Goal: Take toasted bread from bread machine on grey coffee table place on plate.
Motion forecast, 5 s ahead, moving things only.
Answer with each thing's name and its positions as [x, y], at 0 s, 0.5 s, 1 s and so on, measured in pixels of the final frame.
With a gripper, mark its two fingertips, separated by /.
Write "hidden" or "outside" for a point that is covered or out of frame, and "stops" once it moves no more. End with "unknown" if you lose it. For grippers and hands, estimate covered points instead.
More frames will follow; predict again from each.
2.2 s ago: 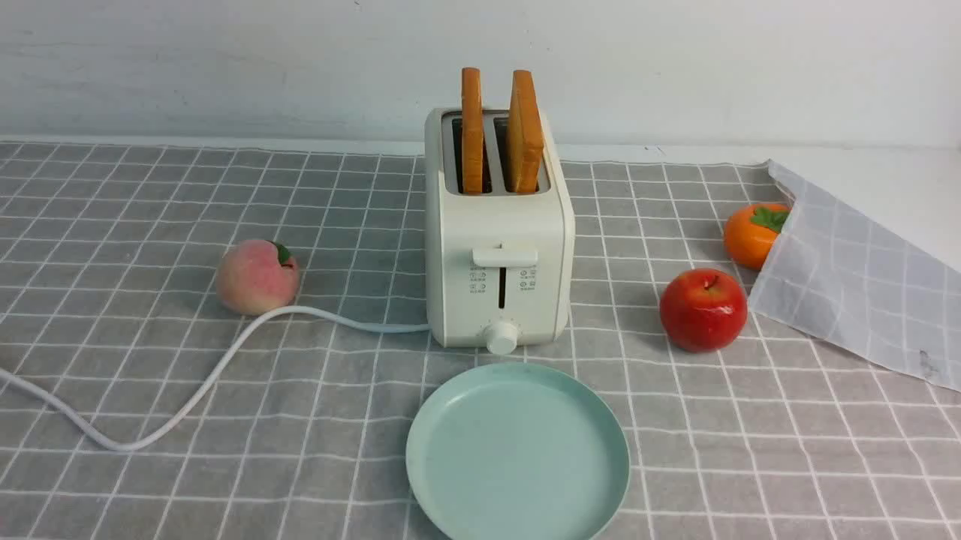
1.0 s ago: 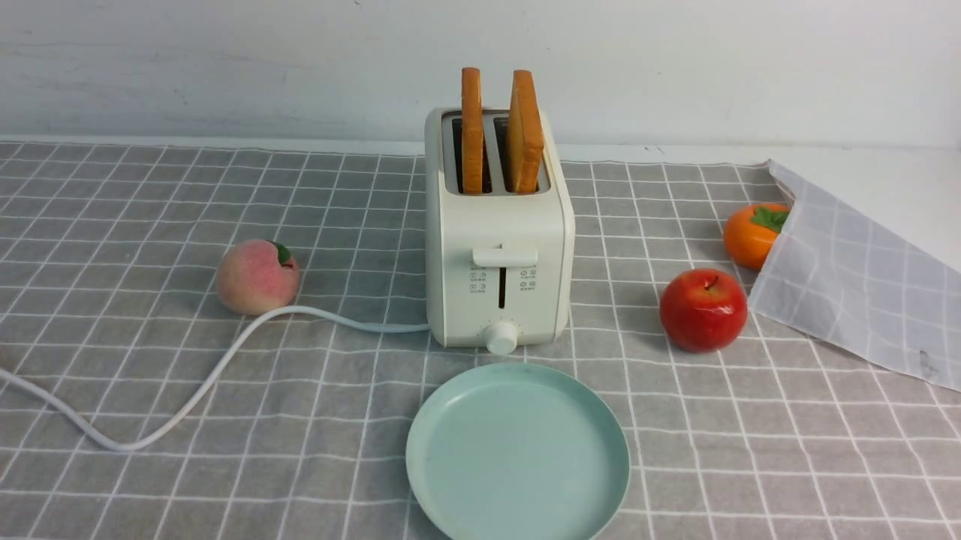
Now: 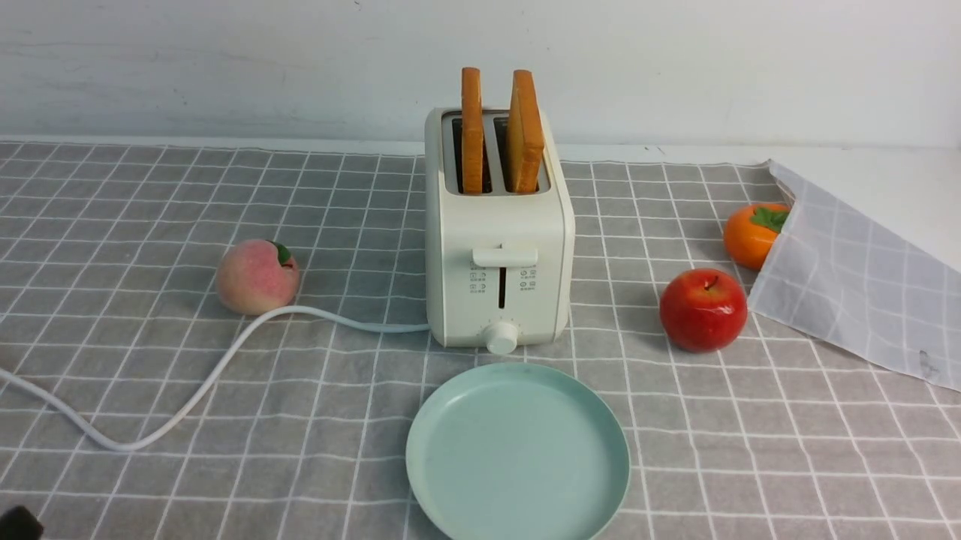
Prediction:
robot's left gripper: outside/[26, 534] outside outside outside [62, 203]/[103, 185] [173, 317]/[212, 306] [202, 334]/[240, 326] [211, 336]/[248, 326] [209, 339]/[246, 329] [215, 315]/[252, 305] [226, 298]/[262, 287]
robot's right gripper: outside outside outside outside outside [843, 326]/[875, 331] [776, 363]/[805, 366] [775, 358]/[804, 361] [776, 363]/[805, 365] [765, 317]/[797, 316] [569, 94]/[615, 88]

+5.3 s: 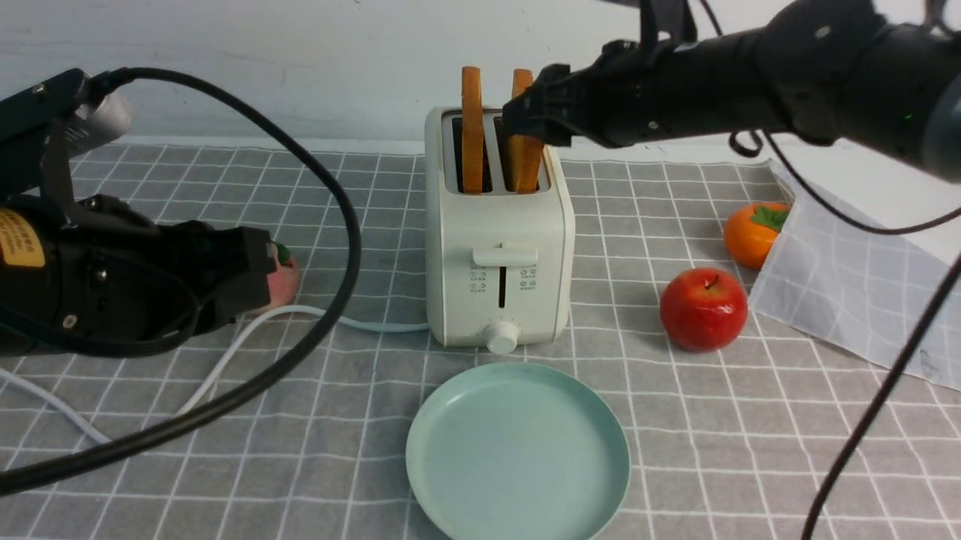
toasted bread slice: [524, 141] [520, 133] [662, 45] [550, 275] [499, 429] [518, 453] stops
toasted bread slice: [471, 139] [471, 139] [471, 139] [471, 139] [471, 139] [471, 139] [469, 134] [462, 119] [455, 105] [492, 219] [569, 425]
robot's left gripper: [228, 299]/[264, 288] [229, 299]/[264, 288] [231, 295]/[267, 284] [234, 287]/[269, 275] [221, 296]/[261, 284] [253, 129]/[348, 132] [444, 77]/[525, 72] [443, 104]/[512, 96] [458, 121]/[482, 118] [323, 91]/[336, 90] [547, 381]/[557, 379]
robot's right gripper: [509, 115]/[552, 114] [526, 126]/[540, 127] outside [544, 367]/[554, 367] [519, 342]/[566, 351] [680, 231]/[716, 217] [910, 251]/outside outside outside outside outside

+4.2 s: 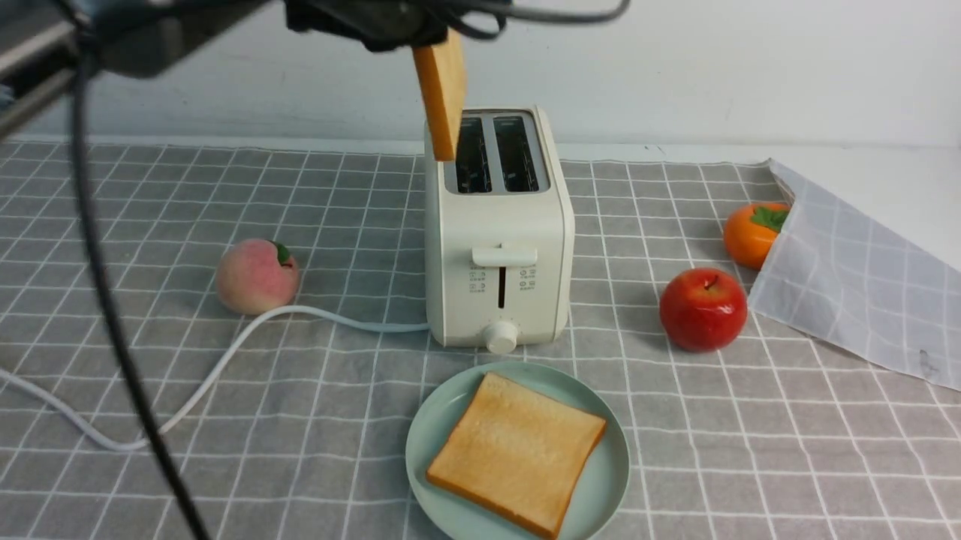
toasted bread slice: [518, 453] [518, 453] [527, 456] [541, 460] stops
toasted bread slice: [440, 84] [538, 337] [566, 433] [560, 450] stops
pale green plate: [518, 453] [518, 453] [529, 454] [545, 456] stops
robot's left gripper: [426, 33]/[437, 31] [469, 274]/[481, 272] [542, 389]/[558, 384] [481, 390]/[558, 379] [317, 350]/[369, 348] outside outside outside outside outside outside

